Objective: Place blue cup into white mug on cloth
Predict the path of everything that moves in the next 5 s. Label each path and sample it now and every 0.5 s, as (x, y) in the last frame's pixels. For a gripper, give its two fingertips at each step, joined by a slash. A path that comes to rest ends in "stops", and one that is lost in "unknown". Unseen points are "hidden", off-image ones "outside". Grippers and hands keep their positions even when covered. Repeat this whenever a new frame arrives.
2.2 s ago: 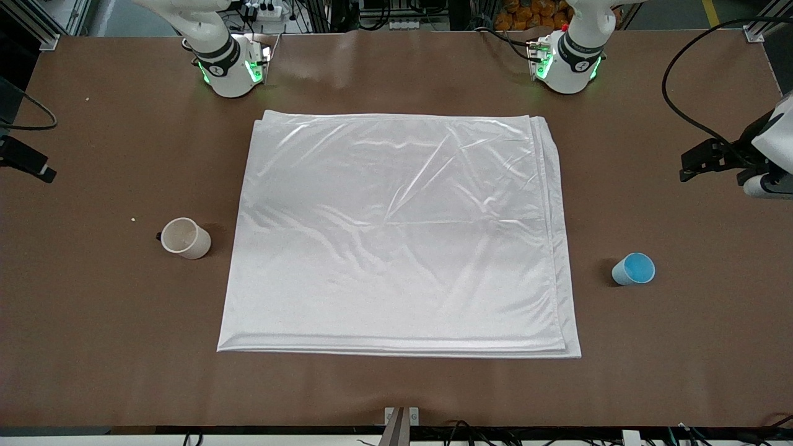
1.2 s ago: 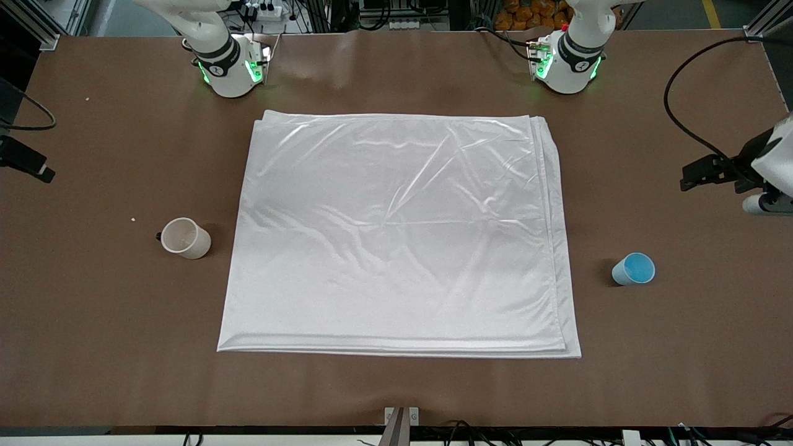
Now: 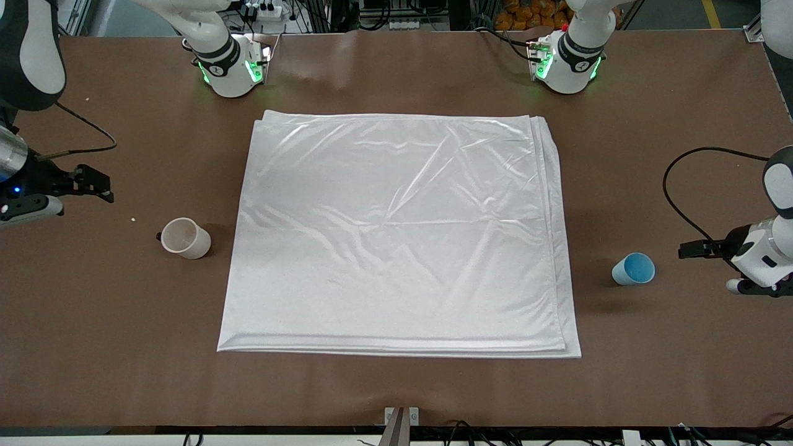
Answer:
white mug: (186, 238) (186, 238) (186, 238) (186, 238) (186, 238) (186, 238) (186, 238) (186, 238) (186, 238) (191, 242) (218, 247)
blue cup: (633, 269) (633, 269) (633, 269) (633, 269) (632, 276) (637, 278) (642, 280) (645, 282) (640, 284) (631, 285) (621, 285)
robot's left gripper: (681, 255)/(721, 255) (656, 263)/(692, 264) (637, 271)/(671, 273) (628, 275)/(650, 277) (640, 279)/(642, 279) (649, 283)/(651, 283) (651, 283)/(653, 284) (656, 285)/(658, 285) (648, 288)/(650, 288) (644, 288)/(646, 288) (630, 286)/(632, 286)
robot's right gripper: (64, 210)/(110, 199) (87, 218)/(126, 196) (103, 231)/(134, 203) (103, 245)/(126, 212) (126, 252)/(141, 219) (136, 256)/(149, 224) (151, 257)/(162, 226) (159, 253)/(167, 226) (165, 243)/(167, 237) (167, 247)/(169, 241) (195, 257)/(196, 251)

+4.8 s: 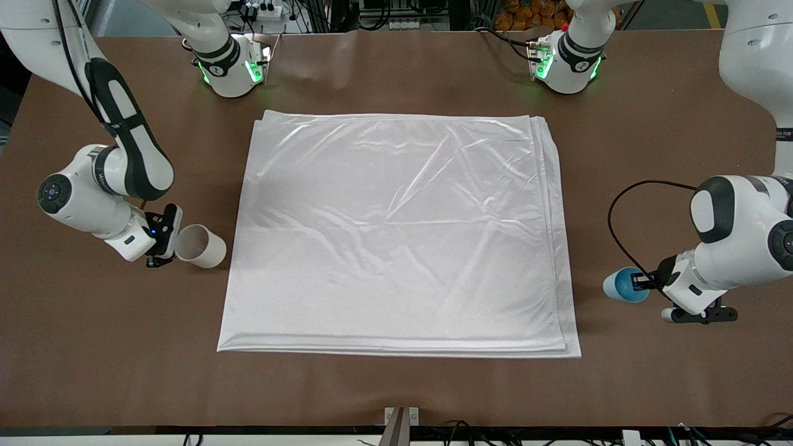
white mug: (200, 247) (245, 248) (317, 233) (358, 225) (379, 223) stops
blue cup: (626, 285) (615, 285) (604, 284) (571, 277) (525, 265) (481, 248) (436, 230) (399, 211) (381, 213) (377, 218) (378, 222)
robot's left gripper: (635, 287)/(637, 287) (624, 286)/(625, 286) (614, 285)/(616, 285) (576, 277)/(578, 277) (535, 267)/(537, 267) (487, 250)/(489, 249) (447, 230)/(449, 230) (414, 207)/(415, 207) (393, 209)/(395, 209) (388, 216)/(390, 216) (390, 220)/(395, 219)
robot's right gripper: (180, 254)/(181, 248) (225, 257)/(226, 250) (296, 242)/(297, 235) (335, 231)/(337, 224) (353, 226)/(355, 220) (352, 228)/(354, 220) (328, 238)/(340, 208) (247, 210)/(272, 176) (173, 201)/(211, 168) (121, 203)/(167, 173) (67, 202)/(124, 187)

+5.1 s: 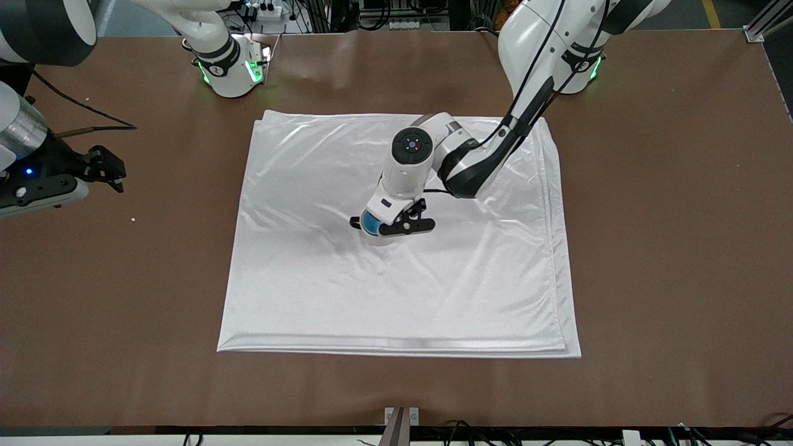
robot's left gripper: (387, 220)/(399, 219) (375, 222)/(409, 218) (421, 259)/(457, 255) (545, 295)/(584, 291) (645, 265)/(685, 265) (652, 215)/(696, 215) (649, 213)/(696, 214) (655, 206)/(704, 207) (662, 181)/(714, 181) (669, 171)/(721, 171) (673, 159)/(726, 159)
robot's right gripper: (61, 202)/(118, 188) (67, 195)/(121, 184) (76, 186)/(127, 184) (79, 174)/(127, 174) (67, 177)/(115, 177) (61, 185)/(110, 186) (65, 186)/(113, 188) stops

